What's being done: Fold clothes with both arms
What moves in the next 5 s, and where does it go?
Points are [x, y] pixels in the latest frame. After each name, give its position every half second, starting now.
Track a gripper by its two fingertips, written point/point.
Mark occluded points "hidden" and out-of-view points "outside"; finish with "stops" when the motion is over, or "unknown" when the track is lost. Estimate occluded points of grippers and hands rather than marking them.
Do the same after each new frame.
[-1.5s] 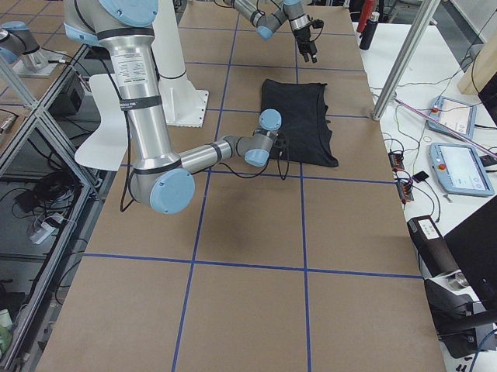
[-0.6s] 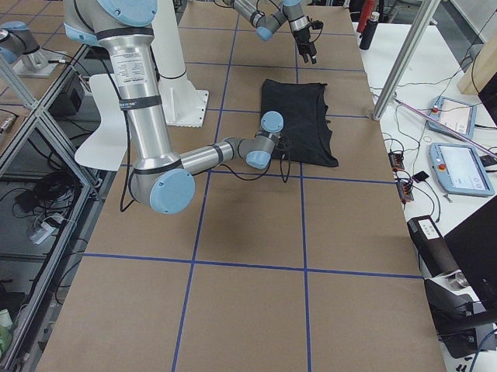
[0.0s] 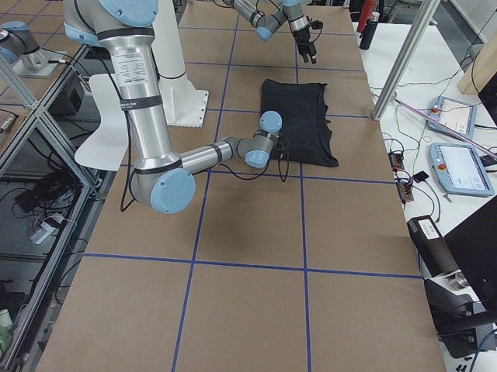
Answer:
black garment: [297, 122] [286, 122] [276, 121] [268, 121] [264, 121] [261, 122] stops
robot's left gripper: [307, 63]/[314, 64] [307, 63]/[314, 64] [307, 62]/[314, 63] [307, 62]/[314, 63] [303, 65]/[310, 66] [289, 68]/[294, 69] [273, 73]/[278, 75] [268, 77]/[272, 80] [267, 78]/[271, 82] stops
robot's right gripper: [266, 143]/[260, 154] [258, 140]/[258, 141] [232, 117]/[232, 118] [211, 108]/[211, 109] [207, 101]/[204, 109] [229, 98]/[223, 115] [247, 100]/[240, 117] [250, 100]/[243, 118] stops

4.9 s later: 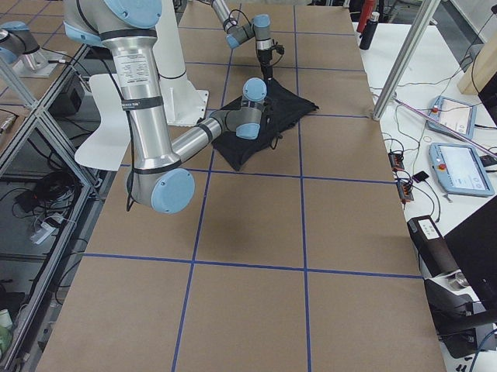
black garment: [259, 122] [261, 119] [262, 117] [264, 115] [274, 111] [284, 108] [288, 108] stops
robot's left gripper: [266, 81]/[269, 84] [267, 83]/[268, 84] [269, 82]/[269, 82] [282, 79]/[283, 79] [304, 81]/[304, 82] [320, 85]/[320, 85] [326, 82]/[327, 82] [327, 67]/[331, 69] [313, 52]/[316, 54] [307, 47]/[310, 49] [307, 47]/[310, 49]
robot's right gripper: [253, 100]/[245, 118] [254, 100]/[246, 118] [254, 101]/[247, 118] [257, 101]/[250, 119] [258, 101]/[251, 119] [259, 101]/[251, 119] [261, 101]/[253, 119] [263, 103]/[258, 122] [259, 112]/[259, 130] [252, 113]/[255, 128] [248, 115]/[253, 127]

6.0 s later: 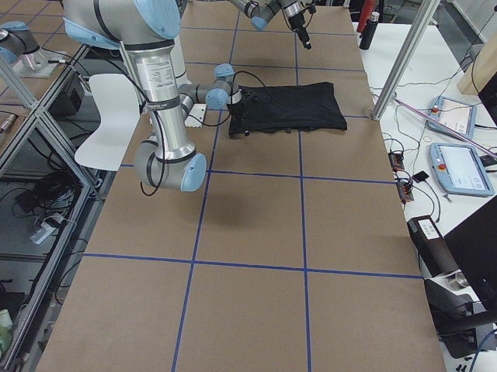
robot's right gripper: [241, 126]/[247, 135] [245, 130]/[251, 139] [250, 137]/[256, 146] [254, 130]/[261, 140] [252, 120]/[259, 130] [248, 122]/[255, 130] [250, 127]/[254, 132] stops

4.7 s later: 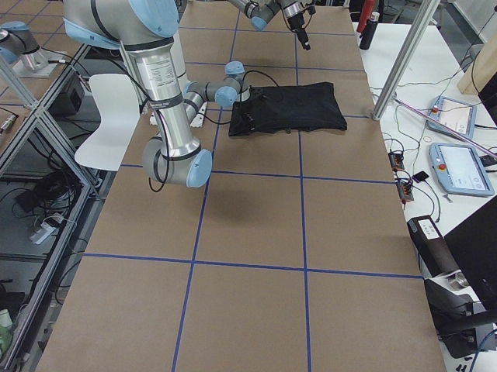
robot's right gripper: [247, 126]/[252, 132] [247, 127]/[252, 133] [250, 130]/[251, 131] [253, 130]/[253, 130] [251, 131]/[251, 132] [249, 132]/[250, 132] [251, 131]/[252, 135] [252, 122]/[256, 134] [257, 124]/[262, 136] [259, 129]/[264, 140] [264, 130]/[269, 142]

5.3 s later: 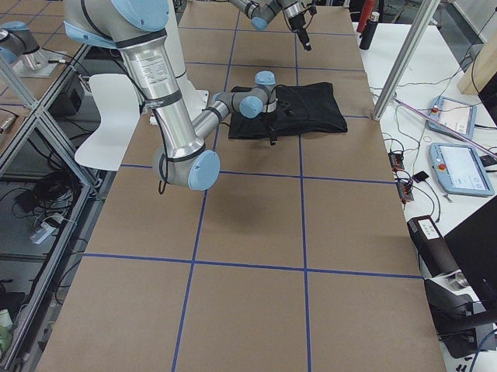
robot's left gripper: [307, 49]/[309, 51] [307, 50]/[309, 51] [307, 50]/[309, 51] [306, 50]/[309, 51] [306, 50]/[309, 52] [306, 50]/[308, 52] [305, 50]/[307, 51] [293, 52]/[296, 50] [268, 67]/[272, 64] [251, 77]/[256, 75] [240, 82]/[245, 82]
robot's right gripper: [267, 133]/[272, 144] [271, 130]/[276, 142] [285, 116]/[290, 128] [299, 121]/[305, 132] [304, 130]/[310, 141] [308, 135]/[315, 147] [305, 126]/[311, 139] [289, 113]/[291, 129] [276, 102]/[275, 118] [269, 99]/[268, 116] [268, 99]/[267, 116]

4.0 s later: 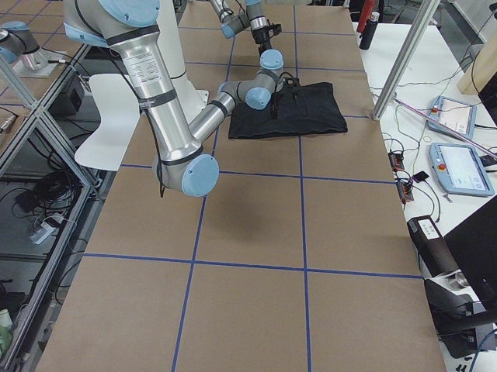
robot's left gripper: [265, 68]/[270, 66] [250, 77]/[255, 75] [239, 83]/[245, 82] [236, 88]/[241, 88] [237, 90]/[241, 91] [239, 91]/[240, 91] [239, 90]/[242, 90] stops
robot's right gripper: [275, 101]/[274, 118] [269, 99]/[268, 116] [268, 99]/[267, 116] [268, 99]/[266, 117] [267, 99]/[266, 117] [267, 99]/[266, 117] [267, 101]/[266, 119] [267, 101]/[265, 119] [266, 105]/[264, 122] [258, 108]/[253, 124] [248, 115]/[242, 130]

